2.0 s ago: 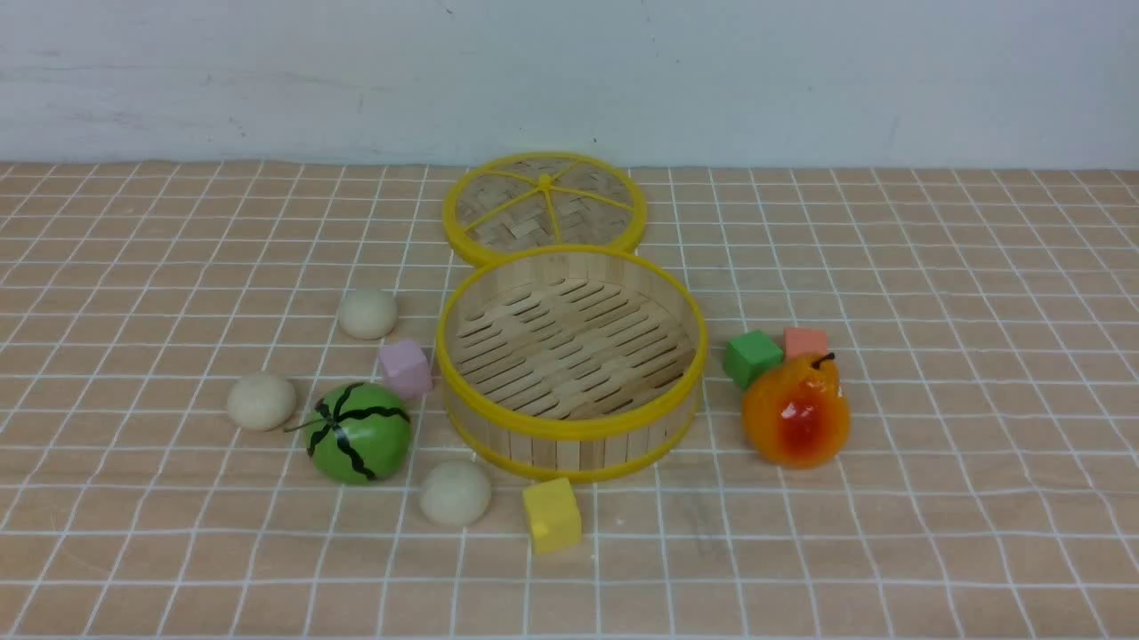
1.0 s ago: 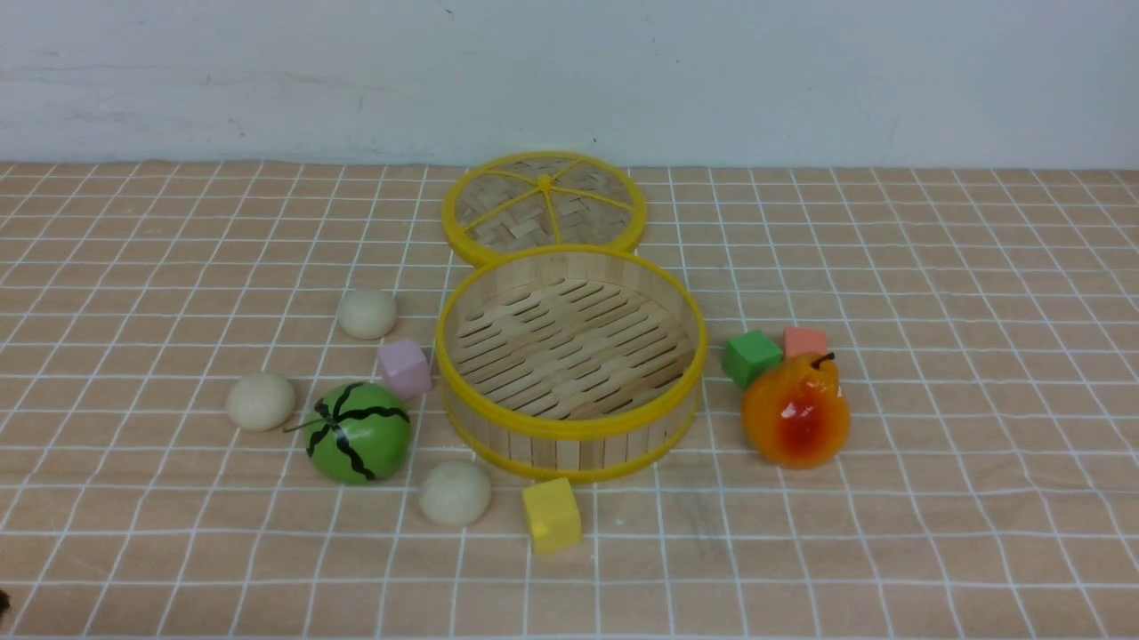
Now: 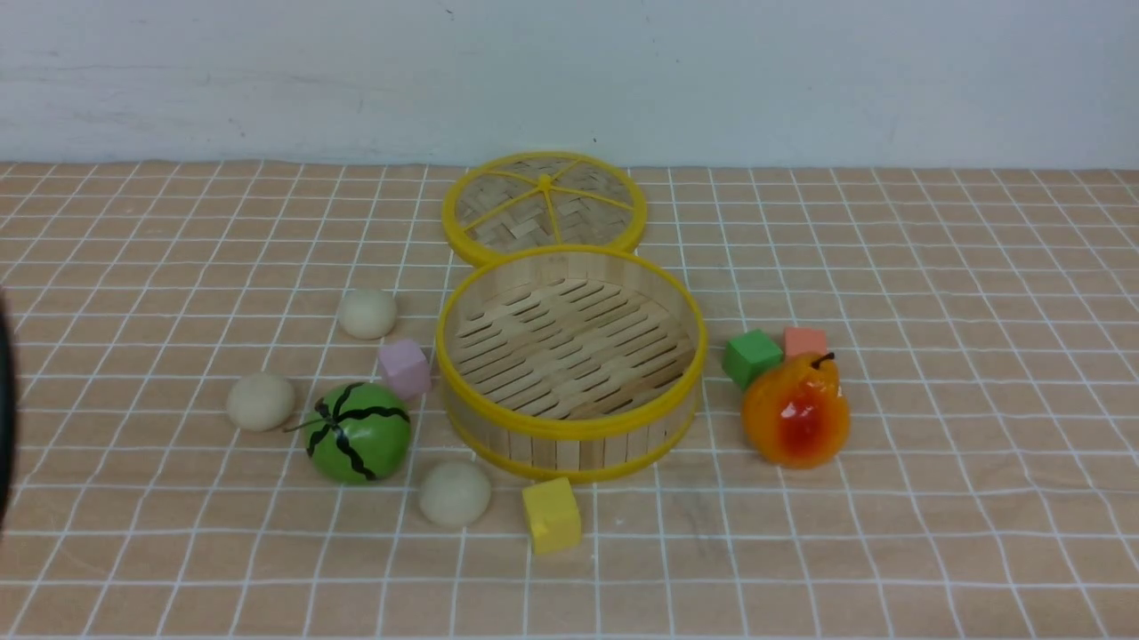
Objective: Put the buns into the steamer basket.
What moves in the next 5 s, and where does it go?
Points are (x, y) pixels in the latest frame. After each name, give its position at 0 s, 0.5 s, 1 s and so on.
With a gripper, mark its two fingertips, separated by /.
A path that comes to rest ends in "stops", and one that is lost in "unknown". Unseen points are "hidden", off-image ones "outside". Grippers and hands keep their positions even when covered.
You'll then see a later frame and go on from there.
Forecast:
white bun: (456, 492) (456, 492) (456, 492) (456, 492) (463, 469) (493, 352) (594, 379) (609, 375) stops
robot's left gripper: outside (243, 370)/(260, 364) (443, 424)/(472, 425) (462, 451)/(498, 458) (476, 475)/(500, 480) (519, 324)/(519, 324) (612, 361)/(622, 361) (530, 256)/(616, 262) (182, 216)/(242, 207) (226, 344)/(265, 331) (250, 382)/(281, 372)

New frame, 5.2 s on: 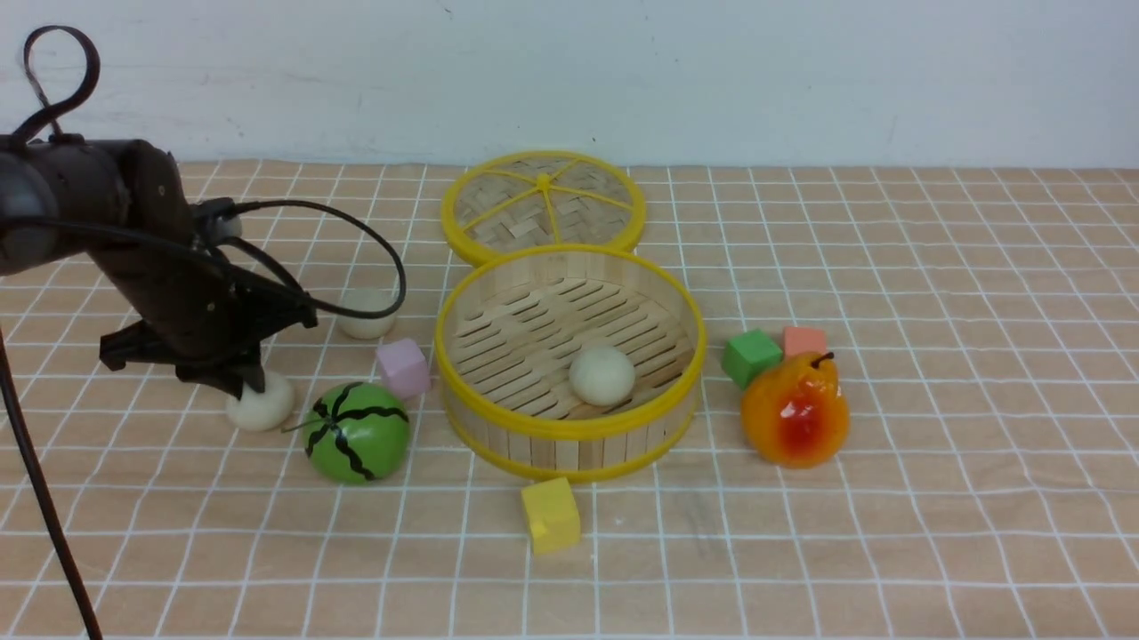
white bun: (262, 400) (392, 308) (482, 336) (546, 383) (546, 386) (546, 391) (536, 365) (520, 369) (519, 380) stops
robot's left gripper: (259, 380)/(271, 376) (336, 260)/(336, 260) (562, 353)/(568, 352) (531, 346)/(570, 344) (528, 335)/(562, 334) (534, 378)/(567, 377) (551, 364)/(551, 364) (525, 370)/(526, 370) (492, 331)/(553, 330) (307, 242)/(370, 228) (344, 271)/(388, 261)

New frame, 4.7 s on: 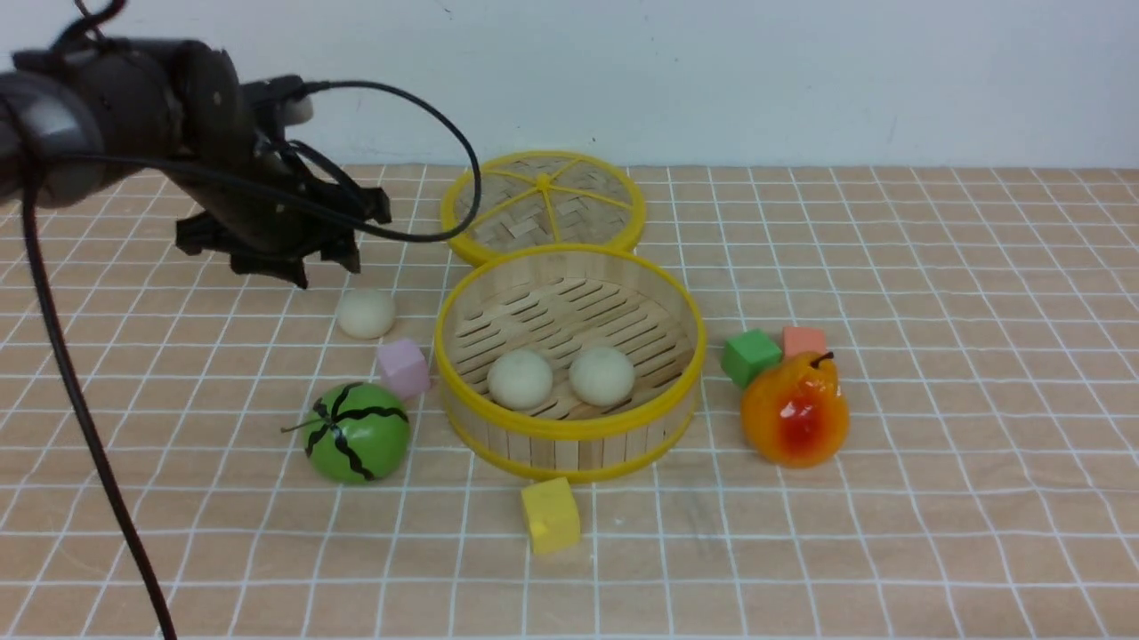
white bun: (367, 313) (367, 313) (362, 291) (393, 283) (477, 298) (562, 313) (578, 316) stops
robot's left gripper: (321, 265)/(369, 252) (356, 280)/(399, 270) (372, 294)/(386, 291) (447, 194)/(449, 194) (572, 291)/(594, 289) (466, 148)/(541, 145) (71, 30)/(71, 30) outside outside outside outside

